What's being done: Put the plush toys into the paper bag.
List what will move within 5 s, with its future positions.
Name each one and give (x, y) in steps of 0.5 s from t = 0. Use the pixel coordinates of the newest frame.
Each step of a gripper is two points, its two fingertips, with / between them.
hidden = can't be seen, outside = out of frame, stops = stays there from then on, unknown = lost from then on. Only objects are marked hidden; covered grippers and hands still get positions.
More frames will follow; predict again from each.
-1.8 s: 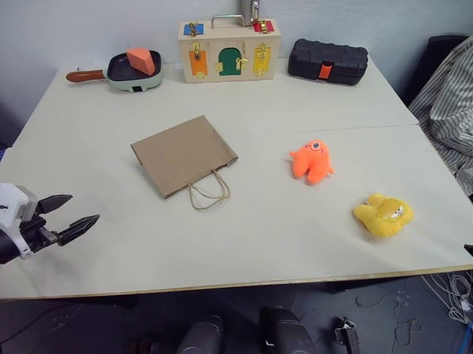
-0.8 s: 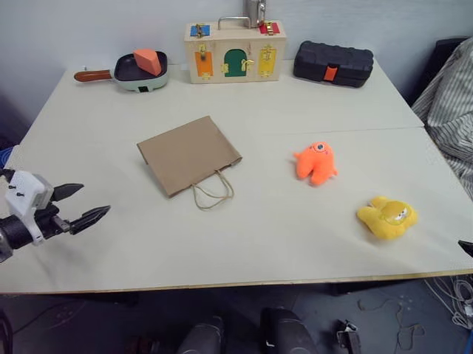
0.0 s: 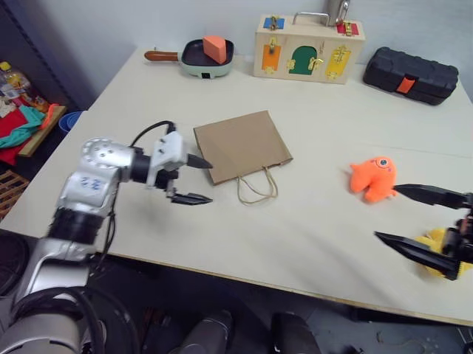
brown paper bag: (242, 147) (235, 144) (233, 147) (244, 159) (246, 170) (245, 173) (240, 184) (242, 177) (236, 176) (244, 161) (247, 159)
orange plush toy: (374, 178) (365, 173) (358, 169) (350, 165) (346, 163) (341, 161) (337, 160) (338, 161) (329, 159) stops
yellow plush toy: (443, 252) (433, 246) (426, 240) (422, 231) (419, 227) (413, 224) (409, 222) (410, 223) (401, 217) (402, 217) (405, 218)
left gripper: (213, 167)/(213, 201) (235, 181)/(237, 196) (254, 180)/(257, 184) (272, 162)/(275, 167) (286, 141)/(288, 146) (294, 120)/(296, 125) (304, 133)/(305, 138) (302, 113)/(303, 118) (304, 99)/(305, 103) (294, 93)/(295, 96) (288, 99)/(289, 103)
right gripper: (392, 187)/(374, 232) (373, 184)/(351, 223) (345, 185)/(326, 214) (288, 187)/(281, 196) (260, 184)/(257, 187) (252, 181)/(249, 184) (237, 182)/(235, 186) (231, 168)/(228, 173) (229, 167)/(226, 173) (246, 152)/(242, 157) (304, 148)/(291, 154)

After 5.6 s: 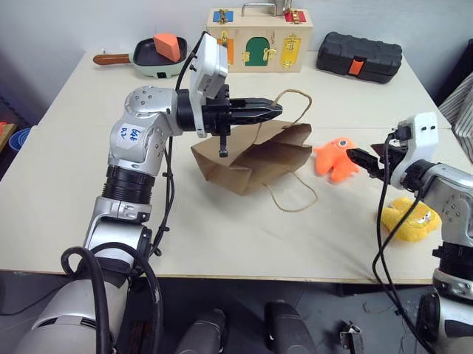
brown paper bag: (250, 156) (251, 156) (249, 157) (250, 159) (247, 148) (250, 135) (255, 149) (238, 151) (227, 157) (231, 162) (234, 164)
orange plush toy: (336, 159) (337, 155) (342, 117) (285, 171) (270, 158) (260, 145) (265, 159) (253, 154) (248, 150) (251, 161) (252, 167)
yellow plush toy: (409, 219) (410, 221) (405, 218) (407, 219) (406, 219) (403, 218) (402, 217) (403, 217) (403, 217) (409, 222) (365, 204)
left gripper: (281, 107)/(282, 111) (282, 107)/(283, 111) (285, 107)/(286, 111) (291, 98)/(293, 103) (290, 111)/(292, 115) (290, 119)/(291, 122) (281, 77)/(283, 81) (288, 88)/(290, 92) (281, 97)/(282, 100) (264, 97)/(265, 101) (264, 100)/(266, 103)
right gripper: (370, 145)/(346, 151) (344, 153)/(333, 156) (342, 119)/(336, 122) (286, 173)/(281, 176) (266, 155)/(261, 158) (256, 138)/(251, 142) (264, 161)/(259, 164) (249, 147)/(243, 153) (254, 142)/(241, 154) (386, 169)/(354, 178) (371, 173)/(346, 179)

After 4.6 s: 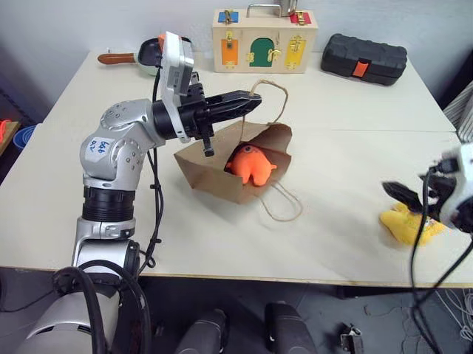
brown paper bag: (233, 162) (234, 165) (235, 168) (232, 170) (225, 174) (227, 173) (228, 172) (237, 167) (246, 162) (248, 162) (259, 164)
orange plush toy: (251, 164) (252, 167) (253, 170) (251, 170) (245, 169) (247, 169) (248, 167) (256, 159) (264, 151) (265, 153) (276, 156)
yellow plush toy: (411, 223) (353, 200) (296, 176) hidden hidden hidden hidden hidden (242, 167) (242, 168) (253, 169)
left gripper: (260, 97)/(262, 100) (266, 100)/(267, 104) (271, 104)/(272, 108) (275, 106)/(276, 110) (273, 106)/(275, 110) (270, 105)/(272, 109) (271, 106)/(272, 109) (261, 104)/(263, 107) (252, 103)/(254, 105) (193, 108)/(208, 132) (200, 153)/(217, 173)
right gripper: (418, 176)/(382, 184) (360, 172)/(337, 178) (301, 169)/(292, 171) (260, 162)/(254, 167) (251, 150)/(243, 161) (307, 179)/(291, 183) (290, 178)/(286, 180) (298, 141)/(294, 145) (307, 104)/(303, 109) (351, 136)/(343, 150) (279, 181)/(276, 184)

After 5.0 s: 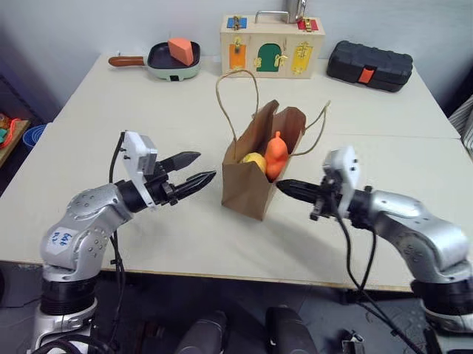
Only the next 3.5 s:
brown paper bag: (259, 164) (259, 159) (257, 159) (254, 158) (253, 158) (263, 165) (288, 192) (294, 192)
orange plush toy: (276, 156) (270, 151) (267, 149) (264, 148) (262, 148) hidden hidden hidden
yellow plush toy: (253, 169) (251, 164) (247, 164) (244, 163) (242, 162) hidden hidden hidden
left gripper: (200, 153)/(217, 173) (232, 157)/(254, 178) (229, 158)/(251, 177) (224, 158)/(247, 175) (224, 160)/(243, 172) (234, 166)/(239, 170) (248, 168)/(252, 176) (249, 164)/(248, 177)
right gripper: (279, 181)/(276, 184) (262, 178)/(259, 181) (253, 175)/(250, 178) (247, 174)/(244, 178) (245, 175)/(242, 179) (282, 177)/(279, 188) (394, 186)/(386, 232) (407, 186)/(390, 228)

